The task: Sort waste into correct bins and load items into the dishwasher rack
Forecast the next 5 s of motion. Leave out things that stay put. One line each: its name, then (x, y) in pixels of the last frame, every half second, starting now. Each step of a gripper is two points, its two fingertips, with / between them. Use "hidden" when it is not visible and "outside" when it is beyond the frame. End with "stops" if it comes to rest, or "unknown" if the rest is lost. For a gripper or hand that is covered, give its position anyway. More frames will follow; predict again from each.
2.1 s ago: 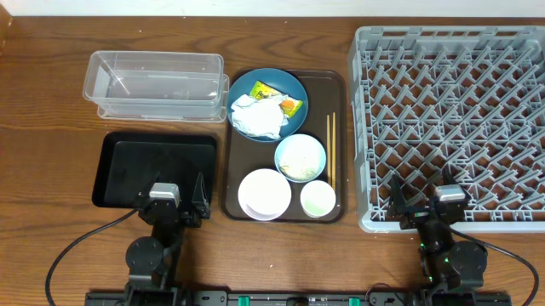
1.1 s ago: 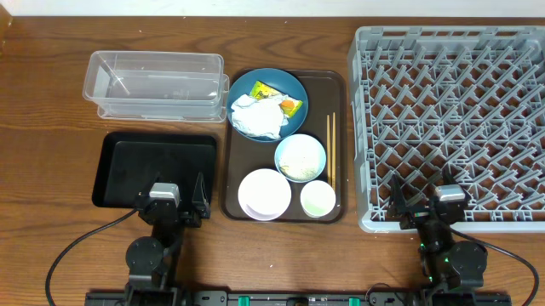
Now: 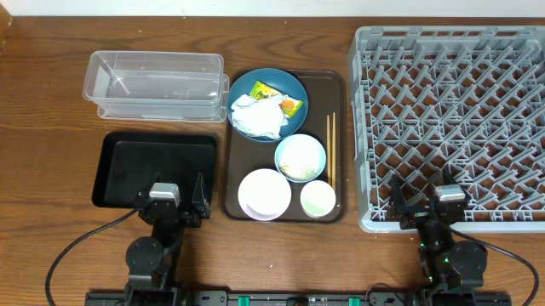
crumpled white napkin: (258, 116) (258, 116) (258, 116) (258, 116) (258, 116) (258, 116) (259, 117) (260, 119) (254, 101) (231, 91) (189, 95)
yellow snack wrapper: (276, 99) (276, 99) (276, 99) (276, 99) (276, 99) (276, 99) (276, 100) (275, 102) (268, 85) (243, 78) (201, 86)
robot's left gripper: (161, 172)/(200, 174) (161, 172)/(200, 174) (161, 166)/(202, 170) (162, 138)/(205, 146) (192, 86)/(232, 96) (249, 76)/(285, 88) (247, 102)/(282, 94) (257, 103)/(269, 99) (264, 96)/(265, 96) (193, 47)/(194, 47) (155, 77)/(168, 66)
robot's right gripper: (394, 176)/(440, 170) (393, 174)/(441, 167) (389, 176)/(437, 164) (396, 161)/(448, 146) (385, 146)/(431, 131) (372, 155)/(412, 141) stops

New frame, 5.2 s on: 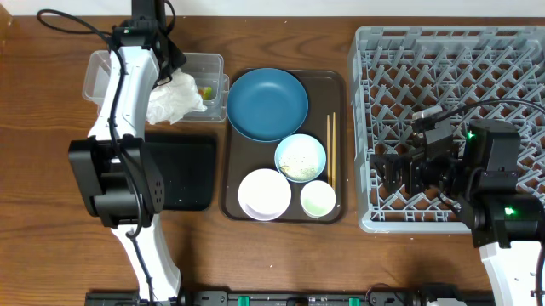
white cup: (318, 198) (318, 198) (318, 198) (318, 198) (318, 198) (318, 198) (318, 198) (318, 198) (310, 169) (289, 129) (285, 119)
robot's left gripper: (151, 75)/(170, 60) (144, 57)/(165, 43) (153, 61)/(183, 50) (222, 124)/(255, 126) (267, 168)/(295, 177) (286, 187)/(314, 197) (286, 188)/(305, 193) (301, 191)/(302, 192) (302, 173)/(303, 173) (266, 131)/(267, 130) (270, 124)/(270, 123)
robot's right gripper: (371, 157)/(410, 142) (371, 155)/(411, 140) (371, 154)/(411, 139) (371, 154)/(411, 139) (371, 154)/(411, 139) (371, 154)/(411, 139) (371, 156)/(411, 141) (371, 156)/(411, 141) (367, 153)/(404, 139) (340, 120)/(357, 99) (298, 131)/(302, 102)

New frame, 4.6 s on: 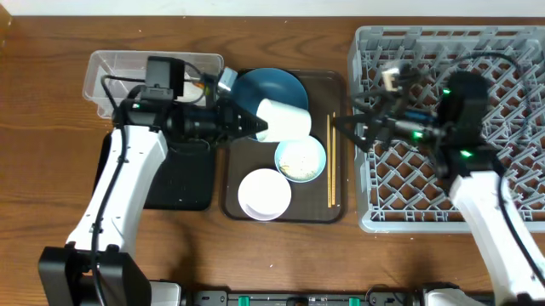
white cup: (284, 121) (285, 119) (287, 118) (289, 115) (310, 107) (342, 126) (373, 145) (398, 160) (394, 161) stops
robot's left gripper: (266, 125)/(267, 125) (271, 123)/(271, 123) (272, 123)/(272, 122) (272, 123)/(272, 122) (266, 123)/(271, 119) (223, 123)/(237, 118) (210, 127)/(226, 123) (208, 129)/(223, 125) stops
robot's right gripper: (330, 121)/(342, 100) (298, 132)/(301, 102) (299, 134)/(298, 108) (291, 134)/(289, 118) (335, 102)/(337, 88) (370, 95)/(379, 95) (385, 134)/(405, 136) (396, 164)/(418, 167) (386, 165)/(412, 168) (379, 163)/(417, 167) (366, 117)/(402, 118)

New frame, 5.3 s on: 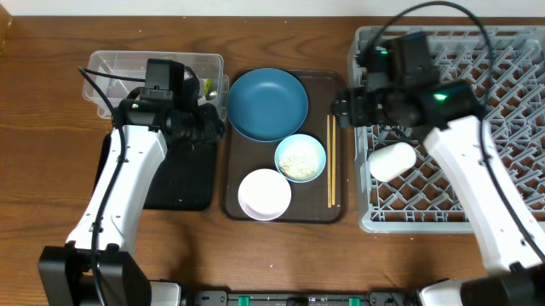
dark blue plate: (267, 105) (269, 105) (270, 107) (322, 75) (387, 31) (454, 39) (499, 40) (485, 43) (468, 45) hidden (414, 79)
robot's left gripper: (208, 131)/(223, 127) (198, 130)/(214, 125) (180, 130)/(210, 122) stops
robot's right gripper: (329, 107)/(361, 103) (296, 102)/(320, 102) (307, 110)/(307, 110) (311, 102)/(311, 102) (462, 26)/(462, 26) outside (528, 4)/(528, 4) (507, 24)/(507, 24) (467, 59)/(496, 41) (431, 59)/(474, 37) (403, 46)/(453, 26)

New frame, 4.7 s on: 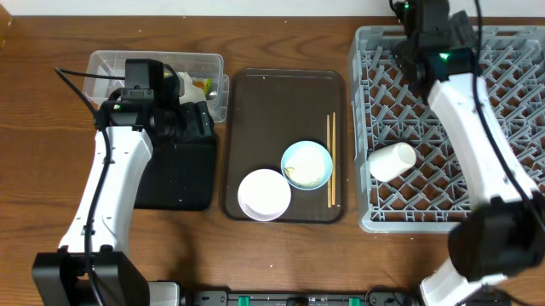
robot's right gripper: (414, 47)/(462, 25) (388, 53)/(437, 36) (346, 68)/(386, 55) (327, 83)/(359, 69) (310, 90)/(342, 78) (302, 96)/(334, 85) (299, 97)/(332, 86) (287, 102)/(318, 94) (284, 129)/(314, 121) (290, 139)/(319, 135) (306, 129)/(337, 127)

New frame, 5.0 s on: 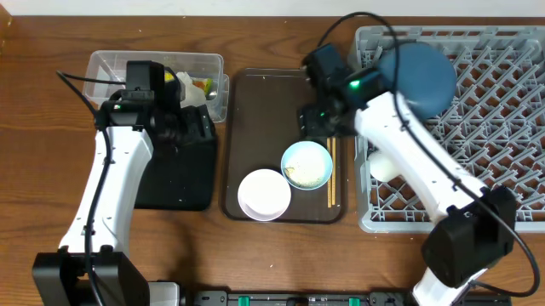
pale pink bowl: (264, 195) (264, 195) (264, 195) (264, 195) (264, 195) (262, 193) (253, 188) (245, 182) (238, 177) stops
robot's left gripper: (183, 137)/(214, 128) (240, 174)/(269, 178) (268, 190)/(296, 200) (271, 204)/(291, 213) (275, 210)/(294, 221) (267, 203)/(286, 213) (249, 180)/(269, 186) (246, 173)/(268, 178) (283, 161)/(308, 175) (313, 174)/(332, 194) (318, 179)/(328, 189)
robot's right gripper: (306, 129)/(337, 127) (352, 104)/(386, 107) (355, 104)/(389, 106) (355, 106)/(390, 107) (355, 106)/(390, 107) (355, 106)/(390, 108) (355, 106)/(390, 108) (344, 106)/(378, 106) (355, 99)/(391, 101) (377, 100)/(413, 105) (377, 104)/(413, 108)

